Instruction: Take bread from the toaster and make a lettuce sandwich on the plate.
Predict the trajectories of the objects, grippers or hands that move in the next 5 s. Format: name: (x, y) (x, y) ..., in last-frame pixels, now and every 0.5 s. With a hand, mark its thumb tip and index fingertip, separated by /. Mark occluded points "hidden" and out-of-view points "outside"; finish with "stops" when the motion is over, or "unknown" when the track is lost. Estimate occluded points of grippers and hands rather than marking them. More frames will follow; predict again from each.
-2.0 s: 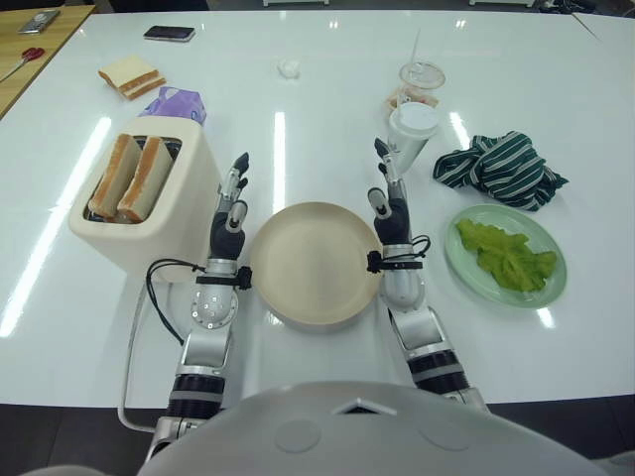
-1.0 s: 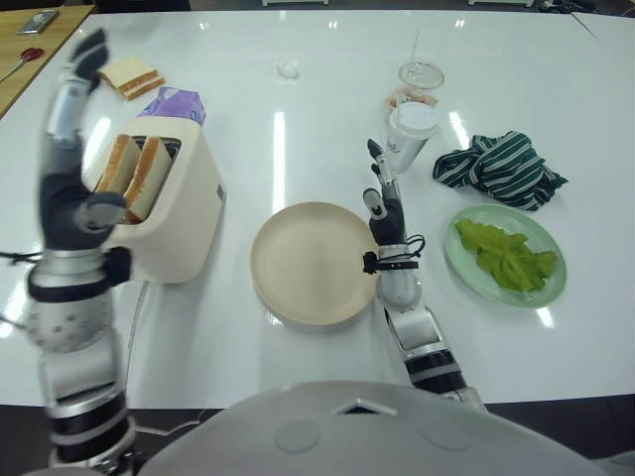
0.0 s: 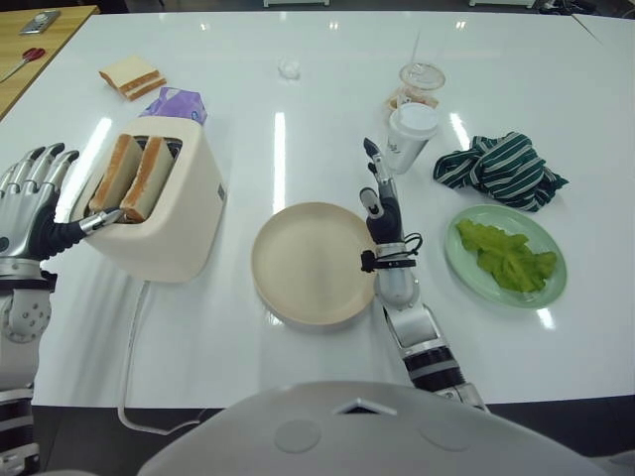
white bread slice: (124, 187) (118, 179) (113, 171) (107, 163) (68, 78) (312, 190) (326, 254) (325, 269) stops
left robot hand: (122, 211)/(77, 154) (114, 196)/(77, 152) (105, 180)/(76, 151) (97, 165)/(75, 150) (17, 90)/(6, 71) (275, 173)/(268, 147) (303, 237)/(294, 219) (320, 251)/(307, 197) (294, 200)/(279, 95) (297, 206)/(282, 114) (295, 206)/(281, 117)
right robot hand: (366, 190)/(365, 139) (365, 191)/(364, 140) (363, 192)/(363, 140) (362, 192)/(362, 141) (365, 190)/(367, 138) (472, 162)/(484, 87) (479, 163)/(492, 85) (480, 165)/(493, 84) (492, 230)/(517, 164) (476, 267)/(485, 217) (480, 256)/(485, 199)

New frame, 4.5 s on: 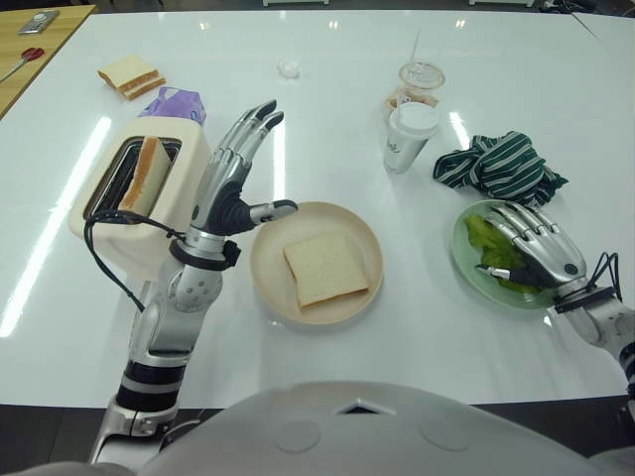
green lettuce leaf: (510, 255) (517, 256) (524, 257) (527, 257) (528, 257) (531, 258) (512, 240) (405, 220) (340, 254) (315, 270) (312, 269)
left robot hand: (297, 206)/(282, 114) (295, 206)/(281, 117) (293, 205)/(279, 121) (293, 206)/(279, 123) (293, 207)/(280, 126) (293, 208)/(280, 128) (291, 208)/(278, 130) (271, 193)/(252, 110) (265, 183)/(245, 98) (262, 180)/(243, 94) (210, 171)/(178, 82)
right robot hand: (476, 267)/(485, 217) (480, 256)/(485, 199) (484, 246)/(485, 181) (500, 246)/(504, 193) (512, 247)/(514, 215) (519, 253)/(516, 228) (507, 236)/(503, 214) (412, 219)/(398, 197) (345, 252)/(325, 238) (320, 285)/(286, 256) (330, 285)/(280, 231)

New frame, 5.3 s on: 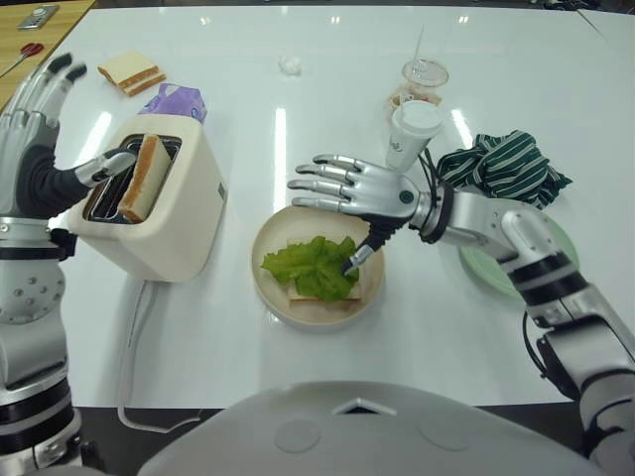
white bread slice: (152, 190) (152, 190) (152, 190) (152, 189) (152, 187) (151, 186) (136, 169) (126, 105) (236, 166) (317, 239) (324, 253)
left robot hand: (135, 156)/(85, 67) (152, 187)/(111, 129) (158, 202)/(115, 151) (167, 207)/(124, 156) (168, 204)/(131, 167) (157, 198)/(132, 176) (128, 173)/(108, 156) (95, 102)/(71, 80) (207, 151)/(191, 130) (300, 218)/(293, 201) (310, 233)/(304, 216)
right robot hand: (344, 272)/(292, 201) (341, 288)/(290, 214) (338, 293)/(289, 217) (335, 290)/(287, 214) (333, 288)/(288, 212) (334, 289)/(289, 213) (334, 291)/(290, 214) (345, 266)/(310, 186) (395, 203)/(396, 114) (416, 175)/(434, 85) (407, 182)/(420, 96)

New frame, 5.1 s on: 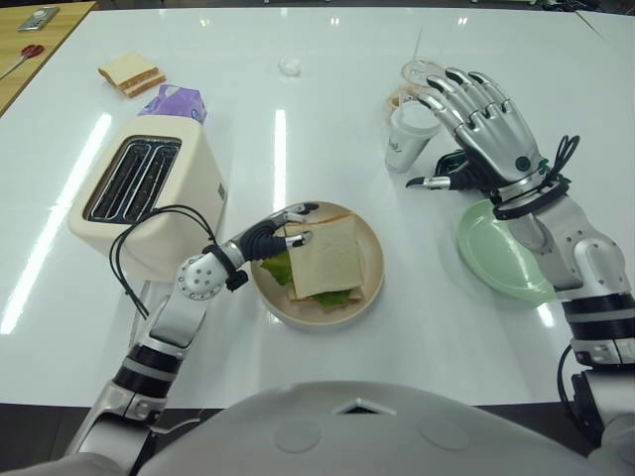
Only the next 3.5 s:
white bread slice: (323, 272) (323, 272) (323, 272) (323, 272) (323, 272) (319, 245) (315, 207) (311, 169)
white bread slice: (324, 255) (324, 257) (324, 257) (324, 257) (324, 257) (320, 232) (316, 195) (311, 157)
green lettuce leaf: (311, 273) (308, 273) (308, 273) (308, 273) (308, 273) (306, 244) (303, 207) (301, 171)
beige plate: (316, 263) (316, 263) (316, 263) (316, 263) (316, 263) (316, 235) (312, 199) (307, 162)
left robot hand: (311, 235)/(305, 218) (307, 229)/(308, 206) (251, 198)/(245, 167) (231, 325)/(237, 295) (255, 362)/(267, 334) (277, 302)/(282, 280) (282, 245)/(280, 220) (287, 187)/(279, 161)
right robot hand: (406, 183)/(419, 97) (403, 188)/(414, 100) (400, 220)/(405, 174) (427, 297)/(417, 269) (414, 350)/(397, 323) (359, 306)/(356, 285) (353, 247)/(353, 230) (347, 187)/(350, 175)

